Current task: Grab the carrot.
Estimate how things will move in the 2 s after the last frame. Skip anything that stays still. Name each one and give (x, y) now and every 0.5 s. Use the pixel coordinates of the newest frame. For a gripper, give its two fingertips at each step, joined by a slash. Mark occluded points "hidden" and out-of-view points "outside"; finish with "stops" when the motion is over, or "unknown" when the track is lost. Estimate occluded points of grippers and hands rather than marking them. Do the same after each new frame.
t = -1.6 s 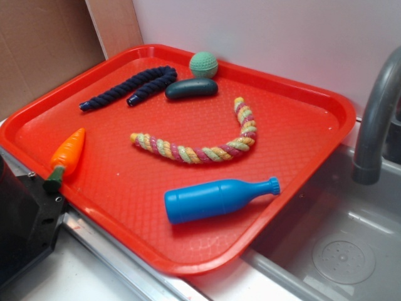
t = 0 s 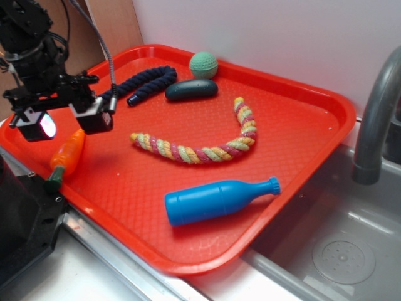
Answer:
orange toy carrot: (66, 159) (74, 160) (83, 161) (65, 87) (39, 22)
robot's right gripper: (57, 137)/(103, 130) (74, 161)/(119, 156) (84, 157)/(118, 154) (78, 70)/(102, 78) (49, 32)/(63, 42)

